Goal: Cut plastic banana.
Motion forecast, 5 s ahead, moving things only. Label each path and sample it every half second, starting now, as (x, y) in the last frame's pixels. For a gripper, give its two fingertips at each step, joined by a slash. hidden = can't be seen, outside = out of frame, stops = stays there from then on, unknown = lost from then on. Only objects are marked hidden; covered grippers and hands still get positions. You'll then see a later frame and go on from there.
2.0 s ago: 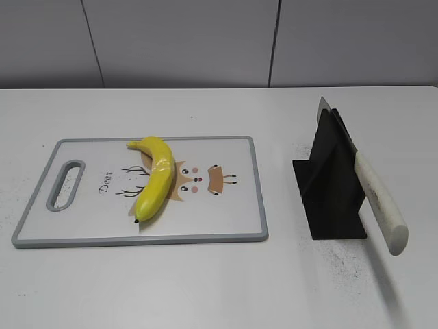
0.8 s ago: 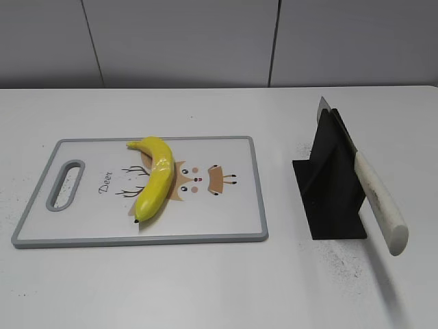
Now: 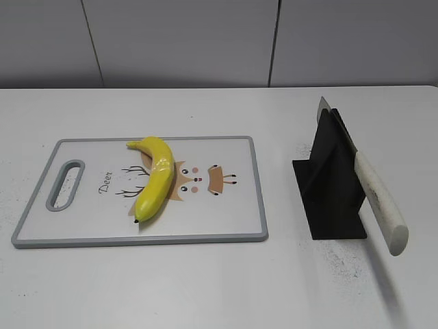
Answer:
white-handled knife: (363, 173) (363, 173) (363, 173) (363, 173) (363, 173) (369, 167) (378, 150) (389, 93) (383, 48) (333, 41) (234, 65)
robot's right gripper: outside outside (432, 209)/outside (355, 211)/(398, 209) (355, 216)/(377, 216) (363, 216)/(378, 216) (381, 183)/(397, 183) (402, 107)/(419, 107) (422, 48)/outside (356, 50)/(368, 43) (265, 63)/(270, 55)

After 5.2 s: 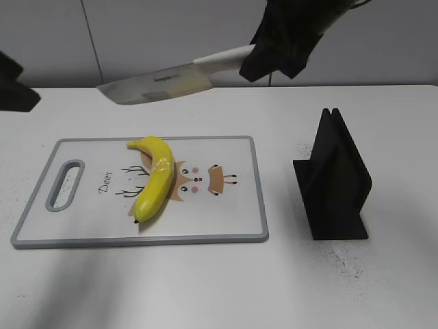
white-handled knife: (195, 74) (181, 85) (169, 95) (163, 99) (166, 100) (178, 121) (190, 141) (203, 140) (219, 112) (235, 83) (261, 50)
robot's left gripper: (12, 73)/(31, 111) (91, 103)/(92, 134) (96, 96)/(99, 126) (96, 104)/(95, 133) (93, 119)/(93, 119) (105, 125)/(105, 125) (125, 163)/(125, 164) (122, 133)/(122, 133) (112, 99)/(113, 110) (103, 67)/(119, 99) outside/(31, 103)
robot's right gripper: (241, 75)/(244, 66) (215, 90)/(215, 81) (218, 99)/(218, 90) (213, 96)/(213, 87) (218, 93)/(217, 84) (245, 144)/(245, 136) (250, 179)/(251, 172) (254, 138)/(255, 130) (263, 115)/(264, 107) (275, 108)/(277, 101) (288, 49)/(295, 43)

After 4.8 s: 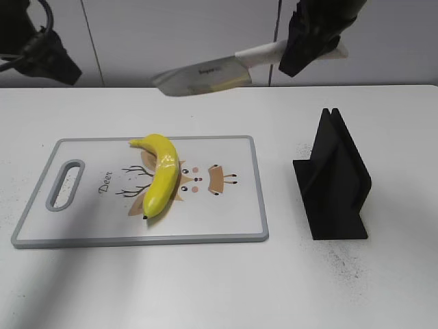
white-handled knife: (245, 66) (284, 26) (335, 61) (370, 98) (389, 121) (397, 128) (380, 135) (379, 118) (380, 130) (376, 132) (387, 121)
robot's left gripper: (52, 58)/(81, 82) outside outside outside outside stops
robot's right gripper: (281, 73)/(285, 65) (306, 23)/(316, 19) (363, 80)/(375, 76) (413, 142)/(427, 138) outside (436, 171)/outside (387, 171)/(401, 171) (388, 149)/(402, 149) (395, 154)/(410, 154) (387, 167)/(401, 167) (407, 131)/(423, 132)

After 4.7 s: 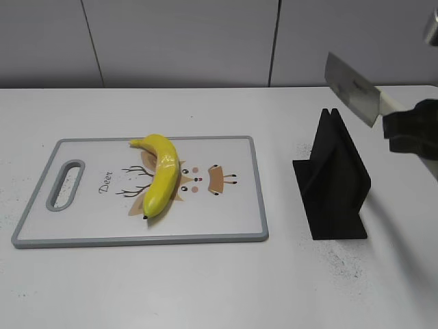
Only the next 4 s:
white-handled knife: (387, 116) (386, 126) (376, 153) (367, 174) (365, 178) stops
robot's right gripper: (396, 146)/(411, 146) (399, 147)/(414, 148) (386, 164)/(401, 165) (350, 172)/(403, 175) (386, 146)/outside outside outside stops

